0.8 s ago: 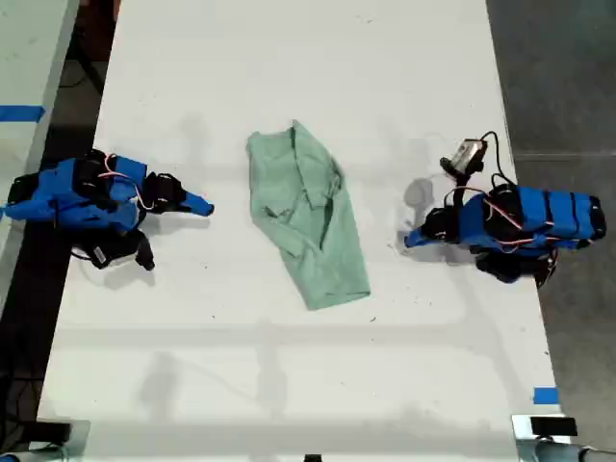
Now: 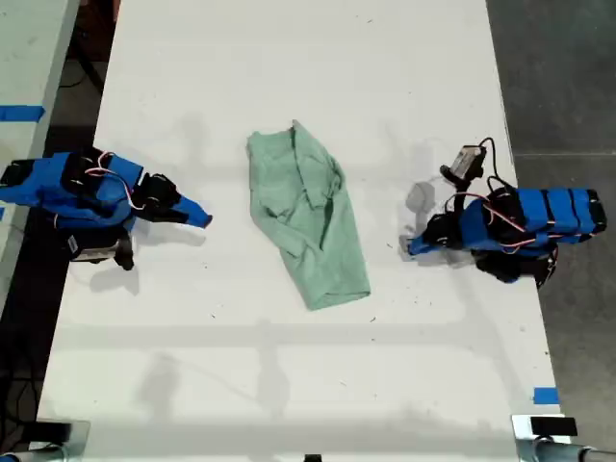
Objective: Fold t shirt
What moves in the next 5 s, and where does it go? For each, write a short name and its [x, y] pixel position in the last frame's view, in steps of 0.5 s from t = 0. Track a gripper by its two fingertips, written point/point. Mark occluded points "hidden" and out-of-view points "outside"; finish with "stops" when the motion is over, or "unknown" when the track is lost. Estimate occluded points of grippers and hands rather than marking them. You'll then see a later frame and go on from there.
light green t-shirt: [308, 214] [308, 214] [308, 214] [305, 216] [297, 227] [290, 231] [290, 211] [291, 192] [291, 188] stops
robot's left gripper: [209, 226]/[209, 226] [279, 278]/[289, 280] [302, 301]/[314, 304] [308, 302]/[308, 302] [303, 306]/[304, 306] [268, 326]/[268, 326] [278, 228]/[278, 228] [271, 160]/[275, 160] [242, 100]/[246, 99] [165, 171]/[165, 171] [194, 252]/[194, 252]
robot's right gripper: [414, 249]/[415, 250] [380, 264]/[391, 264] [367, 274]/[382, 273] [364, 284]/[379, 281] [351, 289]/[354, 288] [314, 318]/[316, 317] [301, 220]/[303, 220] [323, 157]/[327, 157] [366, 117]/[380, 120] [414, 205]/[415, 206] [419, 248]/[420, 248]

